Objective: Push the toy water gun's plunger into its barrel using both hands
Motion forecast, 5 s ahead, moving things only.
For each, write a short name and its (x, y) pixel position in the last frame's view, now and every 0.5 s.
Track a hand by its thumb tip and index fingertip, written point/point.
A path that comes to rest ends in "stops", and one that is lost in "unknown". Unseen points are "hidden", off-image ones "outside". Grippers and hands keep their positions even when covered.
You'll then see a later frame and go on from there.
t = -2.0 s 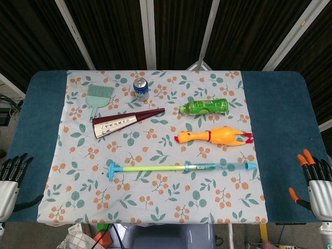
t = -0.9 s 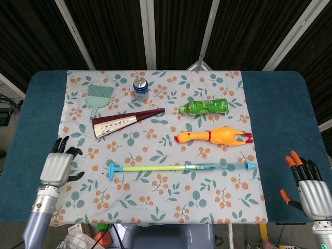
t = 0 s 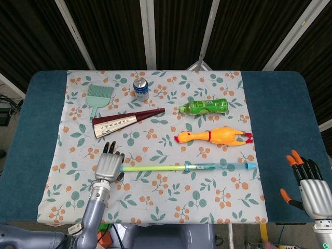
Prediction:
green and blue toy water gun: (183, 168) (183, 168) (183, 168) (182, 164) (183, 162) (184, 163) (181, 166) (178, 166) (179, 167) (177, 167) (176, 168)
left robot hand: (123, 173)/(122, 161) (128, 174)/(127, 162) (128, 173)/(128, 163) (128, 172)/(128, 163) (129, 172)/(130, 163) (129, 172)/(131, 163) (125, 173)/(128, 162) (121, 173)/(125, 162) (121, 173)/(126, 162) (120, 172)/(123, 162) (117, 171)/(121, 161)
right robot hand: (281, 189)/(287, 156) (281, 189)/(288, 156) (282, 189)/(288, 156) (282, 190)/(288, 157) (272, 189)/(276, 155) (253, 182)/(252, 150) (234, 174)/(231, 147) (242, 173)/(240, 151) (241, 172)/(239, 155) (239, 175)/(237, 160) (240, 173)/(239, 162)

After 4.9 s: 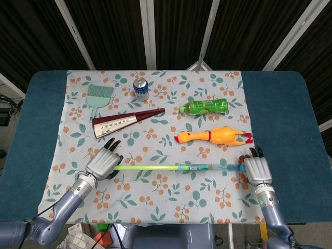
green and blue toy water gun: (176, 168) (176, 168) (177, 169) (177, 168) (176, 167) (170, 167) (166, 166) (165, 166) (167, 166) stops
left robot hand: (117, 171)/(121, 161) (116, 171)/(120, 161) (117, 171)/(121, 161) (118, 171)/(122, 161) (120, 170)/(124, 159) (122, 168)/(125, 158) (125, 167)/(127, 158) (129, 168)/(131, 158) (131, 168)/(134, 159) (129, 174)/(134, 157) (109, 179)/(113, 154)
right robot hand: (240, 173)/(239, 162) (240, 174)/(240, 163) (241, 175)/(241, 164) (241, 174)/(241, 164) (236, 174)/(236, 163) (225, 174)/(223, 163) (214, 173)/(212, 162) (210, 173)/(208, 162) (210, 174)/(207, 162) (214, 176)/(210, 155) (232, 177)/(227, 146)

